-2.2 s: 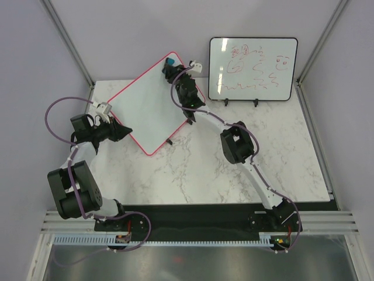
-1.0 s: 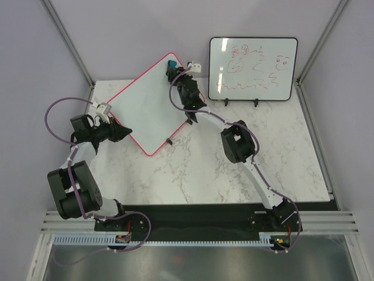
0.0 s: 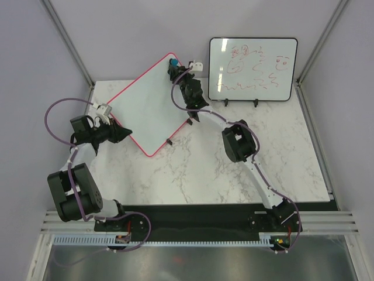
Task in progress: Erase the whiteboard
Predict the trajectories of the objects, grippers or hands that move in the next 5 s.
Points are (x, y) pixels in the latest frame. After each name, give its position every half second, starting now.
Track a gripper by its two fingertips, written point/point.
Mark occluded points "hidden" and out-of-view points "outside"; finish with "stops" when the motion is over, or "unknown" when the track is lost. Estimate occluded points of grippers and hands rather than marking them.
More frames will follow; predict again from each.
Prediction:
blue eraser: (174, 63) (174, 74) (168, 70) (172, 80) (169, 77) (170, 78) (180, 72) (171, 78) (166, 78) (157, 77) (162, 80)
right gripper: (169, 64)/(178, 66) (170, 76)/(178, 77) (164, 71)/(172, 73) (168, 81)/(176, 83) (165, 79)/(173, 80) (166, 79)/(174, 81) (176, 73)/(184, 75) (167, 79)/(175, 81) (162, 79)/(170, 81) (153, 78)/(161, 80) (158, 82)/(166, 82)

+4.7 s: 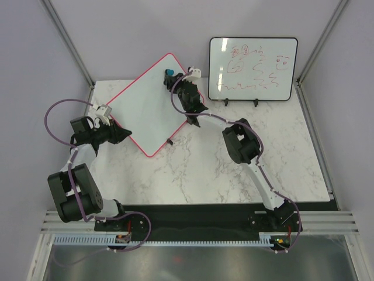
blue eraser: (169, 74) (156, 85) (178, 97) hidden hidden (237, 127) stops
left gripper: (132, 133)/(130, 131) (132, 133)/(130, 131) (132, 133)/(130, 130) (132, 132)/(130, 130) (132, 132)/(130, 130) (132, 132)/(130, 129) (131, 132)/(120, 123) (130, 131)/(118, 121) (131, 132)/(119, 122) (127, 137)/(115, 123) (107, 145)/(97, 126)
right gripper: (165, 75)/(173, 77) (152, 87)/(160, 87) (175, 100)/(182, 96) (208, 101)/(215, 99) (223, 112)/(233, 111) (226, 128)/(246, 117) (223, 125)/(252, 109) (223, 124)/(253, 108) (224, 123)/(254, 107) (227, 120)/(258, 105) (256, 120)/(288, 109)

